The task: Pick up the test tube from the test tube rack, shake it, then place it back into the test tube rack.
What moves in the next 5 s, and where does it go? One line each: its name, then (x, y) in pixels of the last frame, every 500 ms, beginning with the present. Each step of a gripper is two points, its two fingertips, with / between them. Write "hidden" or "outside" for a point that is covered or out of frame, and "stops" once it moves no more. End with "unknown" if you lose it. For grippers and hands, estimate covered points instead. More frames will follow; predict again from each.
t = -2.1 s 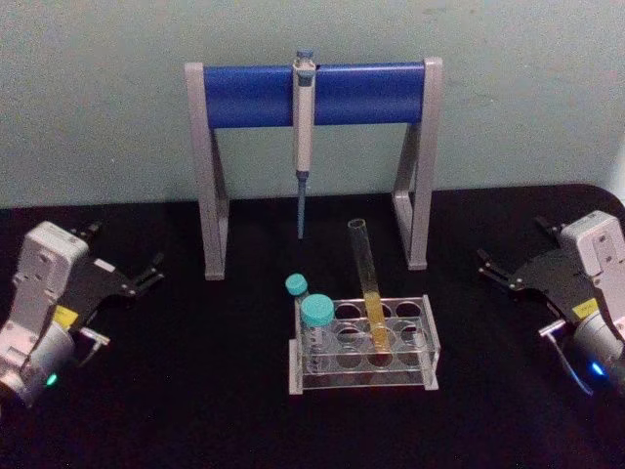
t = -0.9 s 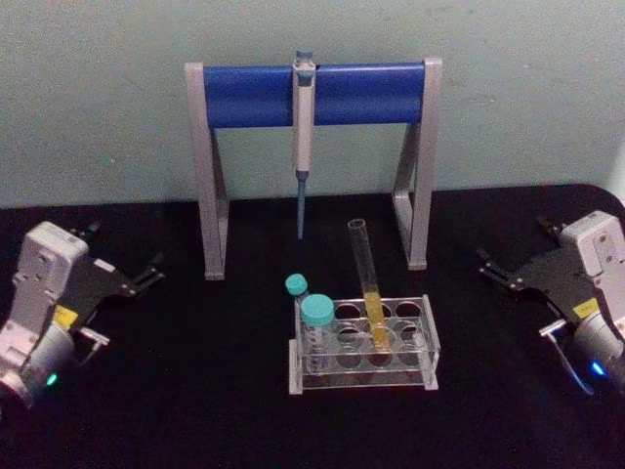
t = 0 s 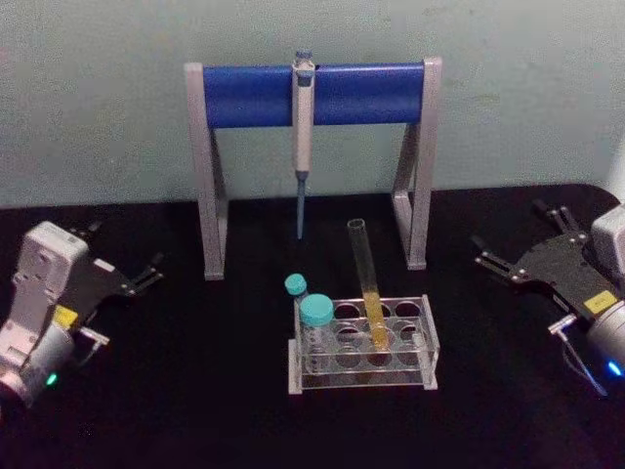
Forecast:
glass test tube with yellow liquid: (370, 291) (370, 291) (370, 291) (370, 291) (370, 291) (370, 291) (371, 290) (371, 289) (372, 285) (381, 254) (404, 209)
robot's right gripper: (479, 237)/(538, 202) (414, 253)/(465, 206) (366, 264)/(412, 222) (344, 270)/(387, 232) (342, 271)/(385, 233) (342, 271)/(385, 233) (349, 264)/(377, 239) (359, 256)/(370, 247) (360, 256)/(370, 247) (370, 229)/(380, 220) (407, 170)/(420, 161)

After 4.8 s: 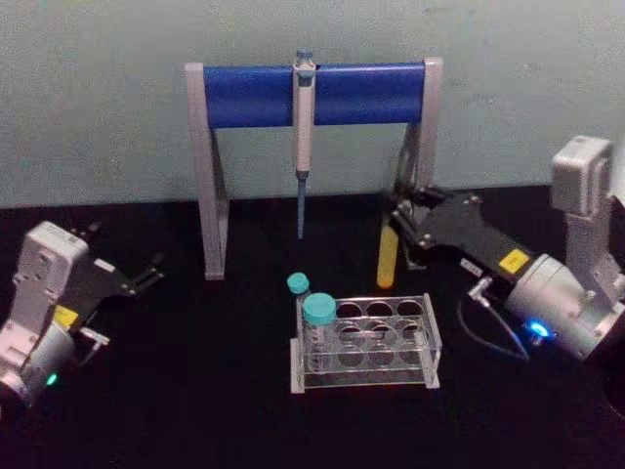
glass test tube with yellow liquid: (392, 223) (423, 190) (394, 204) (401, 242) (446, 227) (448, 233) (437, 249) (428, 252) (429, 207) (404, 240) (427, 235)
robot's right gripper: (387, 191)/(399, 182) (423, 162)/(436, 153) (396, 171)/(408, 161) (388, 215)/(398, 203) (447, 207)/(459, 195) (426, 172)/(439, 163) (381, 211)/(391, 201) (432, 226)/(442, 215) (426, 177)/(439, 169) (377, 196)/(388, 187) (429, 213)/(440, 203)

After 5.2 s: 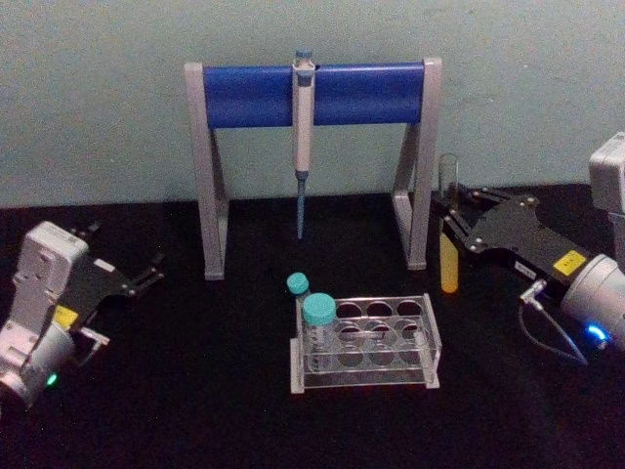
glass test tube with yellow liquid: (448, 224) (406, 206) (379, 234) (397, 241) (398, 236) (396, 235) (387, 248) (382, 257) (377, 267) (376, 273) (375, 278)
robot's right gripper: (441, 195)/(454, 185) (407, 176)/(420, 167) (378, 203)/(388, 193) (433, 193)/(444, 184) (407, 199)/(418, 190) (393, 208)/(404, 198) (383, 219)/(394, 209) (377, 229)/(387, 219) (371, 239)/(381, 230) (371, 244)/(381, 235) (369, 248)/(378, 239)

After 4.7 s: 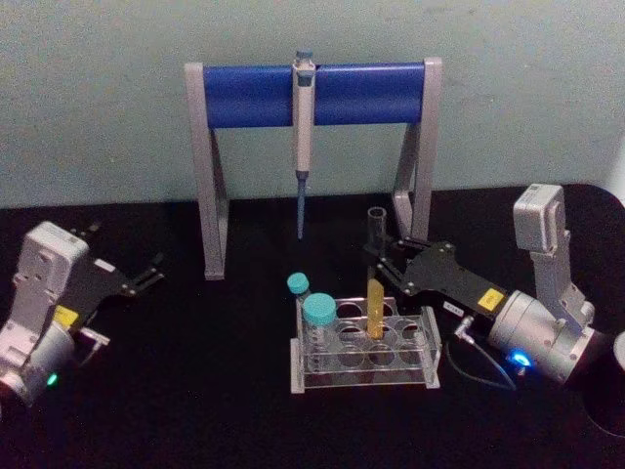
glass test tube with yellow liquid: (376, 275) (374, 280) (373, 285) stops
robot's right gripper: (370, 246)/(380, 236) (367, 251)/(377, 242) (365, 259)/(374, 250) (365, 260)/(375, 251) (365, 260)/(375, 251) (354, 268)/(382, 242) (349, 275)/(389, 237) (350, 271)/(390, 232) (391, 211)/(442, 178) (434, 226)/(489, 204) (439, 260)/(491, 241)

